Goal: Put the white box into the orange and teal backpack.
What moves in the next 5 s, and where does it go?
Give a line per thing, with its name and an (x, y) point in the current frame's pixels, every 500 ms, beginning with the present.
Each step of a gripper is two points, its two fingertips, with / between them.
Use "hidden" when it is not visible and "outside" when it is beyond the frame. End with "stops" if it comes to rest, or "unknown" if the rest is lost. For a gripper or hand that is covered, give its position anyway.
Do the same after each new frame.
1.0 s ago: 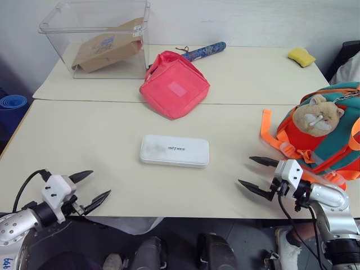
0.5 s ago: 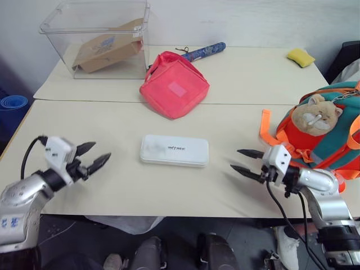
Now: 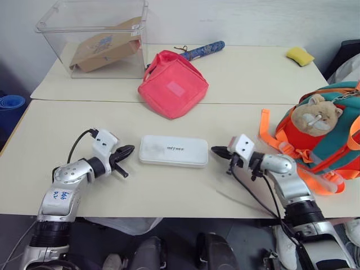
white box: (174, 151) (183, 161) (193, 170) (193, 170) (193, 169) (192, 172) (195, 170) (169, 153) (142, 136) (120, 120) hidden
orange and teal backpack: (330, 133) (330, 133) (332, 135) (334, 136) (338, 140) (338, 140) (334, 136) (305, 140) (276, 144) (255, 154) (258, 147)
plush hamster keychain: (317, 116) (317, 116) (321, 118) (324, 120) (329, 123) (329, 123) (323, 120) (285, 130) (246, 141) (215, 156) (219, 151)
left gripper: (134, 146)/(135, 148) (146, 161)/(147, 164) (149, 176)/(151, 179) (164, 163)/(161, 166) (180, 163)/(174, 167) (184, 172)/(180, 174) (180, 177)/(177, 179) (155, 161)/(153, 164) (131, 145)/(128, 150) (110, 132)/(107, 137) (175, 131)/(173, 136)
right gripper: (211, 148)/(211, 150) (218, 163)/(219, 165) (236, 173)/(237, 174) (232, 168)/(232, 169) (231, 167)/(231, 169) (245, 172)/(241, 179) (352, 187)/(323, 196) (310, 188)/(290, 195) (267, 188)/(256, 195) (238, 195)/(235, 200) (239, 184)/(235, 189)

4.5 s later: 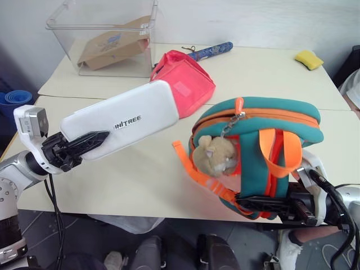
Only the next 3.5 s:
orange and teal backpack: (255, 154) (258, 147) (260, 141) (264, 137) (261, 132) (259, 131) (258, 130) (262, 130)
plush hamster keychain: (215, 156) (219, 151) (222, 147) (222, 142) (214, 133) (203, 134) (191, 136) (187, 140)
left gripper: (110, 132)/(107, 137) (175, 131)/(173, 136) (240, 130)/(238, 134) (240, 130)/(238, 145) (198, 122)/(196, 155) (190, 127)/(190, 151) (182, 133)/(184, 146) (182, 139)/(185, 147)
right gripper: (238, 195)/(235, 200) (239, 184)/(235, 189) (240, 174)/(236, 178) (235, 165)/(231, 170) (229, 157)/(225, 161) (239, 155)/(235, 158) (248, 152)/(244, 155) (253, 151)/(249, 154)

